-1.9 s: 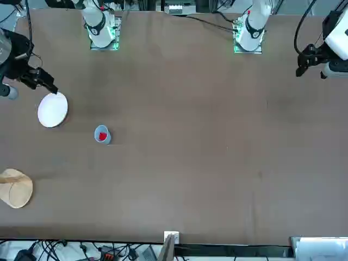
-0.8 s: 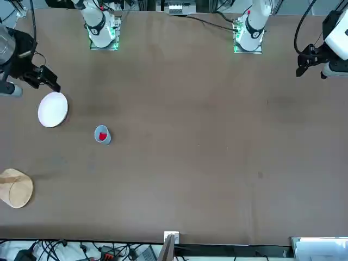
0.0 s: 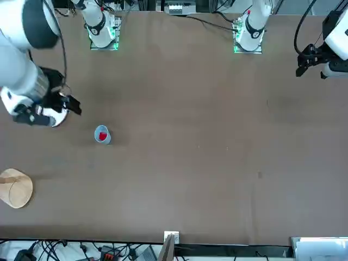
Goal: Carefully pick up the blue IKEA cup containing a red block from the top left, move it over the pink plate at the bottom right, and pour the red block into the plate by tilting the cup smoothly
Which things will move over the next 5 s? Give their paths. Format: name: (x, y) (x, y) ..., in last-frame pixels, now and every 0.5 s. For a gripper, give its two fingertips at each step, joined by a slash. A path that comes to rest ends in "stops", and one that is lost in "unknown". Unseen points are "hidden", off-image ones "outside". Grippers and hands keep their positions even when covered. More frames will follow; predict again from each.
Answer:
left gripper: (79, 115)/(81, 111) (89, 121)/(91, 119) (98, 128)/(100, 126) (103, 129)/(106, 128) (104, 131)/(109, 130) (104, 132)/(111, 131) (105, 134)/(113, 133) stops

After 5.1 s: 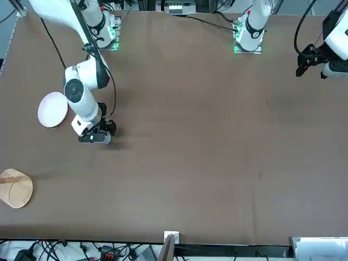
blue plastic cup: (103, 135) (103, 135) (103, 135) (103, 135) (103, 135) (103, 135) (103, 135) (100, 132) (94, 127) (89, 121) (74, 116)
red block: hidden hidden hidden hidden hidden hidden hidden hidden (93, 127) (88, 121) (79, 119)
left gripper: (106, 135)/(114, 134) (106, 136)/(114, 135) (106, 136)/(114, 135) (107, 136)/(114, 135) (108, 136)/(113, 134) (109, 135)/(112, 134) (108, 135)/(111, 133) (105, 132)/(108, 131) (100, 127)/(102, 126) (94, 120)/(97, 119) (79, 117)/(82, 115)

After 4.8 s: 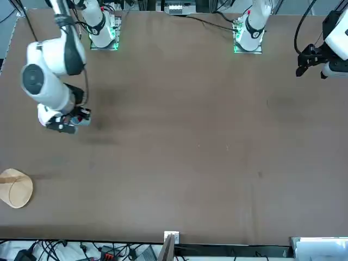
blue plastic cup: (80, 119) (67, 114) (55, 109) (54, 105) (55, 101) (55, 98) (56, 96) (53, 95) (50, 95) stops
red block: (79, 119) hidden (53, 109) hidden hidden hidden hidden hidden hidden hidden hidden
left gripper: (86, 119)/(89, 117) (72, 115)/(75, 113) (60, 109)/(62, 107) (56, 103)/(58, 100) (55, 97)/(56, 95) (54, 95)/(55, 92) (53, 94)/(55, 91) (49, 92)/(50, 88) (45, 91)/(46, 87) stops

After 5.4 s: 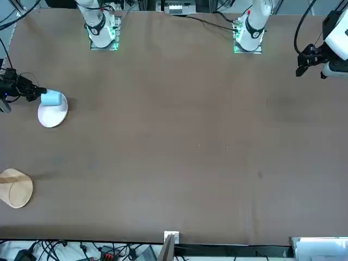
blue plastic cup: (52, 98) (52, 95) (51, 96) (51, 98) (51, 98) (50, 98) (50, 103) (49, 107) (55, 117) (63, 126) (74, 132)
left gripper: (45, 92)/(47, 89) (44, 89)/(46, 86) (43, 90)/(45, 86) (44, 92)/(45, 89) (44, 92)/(45, 88) (44, 92)/(44, 88) (43, 97)/(44, 93) (42, 102)/(43, 98) (50, 113)/(52, 110) (60, 124)/(62, 121) (75, 134)/(77, 131)

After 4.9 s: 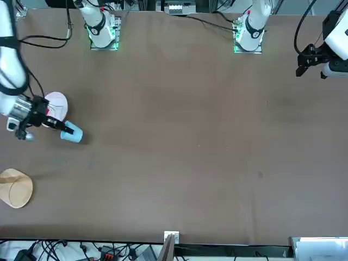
blue plastic cup: (72, 132) (82, 130) (90, 131) (99, 132) (107, 132) stops
left gripper: (72, 134)/(74, 131) (84, 135)/(86, 133) (92, 137)/(95, 136) (101, 138)/(103, 138) (110, 140)/(112, 141) (110, 139)/(112, 142) (110, 139)/(113, 143) (110, 140)/(112, 146) (108, 149)/(108, 155) (108, 154)/(105, 160) (104, 154)/(101, 161)

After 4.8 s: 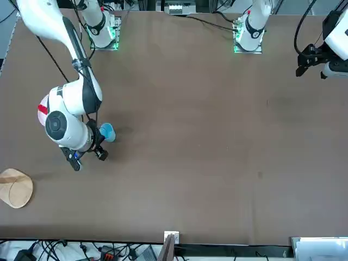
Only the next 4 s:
left gripper: (107, 154)/(103, 160) (101, 155)/(98, 161) (85, 153)/(83, 159) (70, 148)/(70, 154) (57, 117)/(58, 116) (46, 99)/(49, 95) (42, 97)/(44, 92) (43, 96)/(45, 91) (44, 94)/(47, 90)

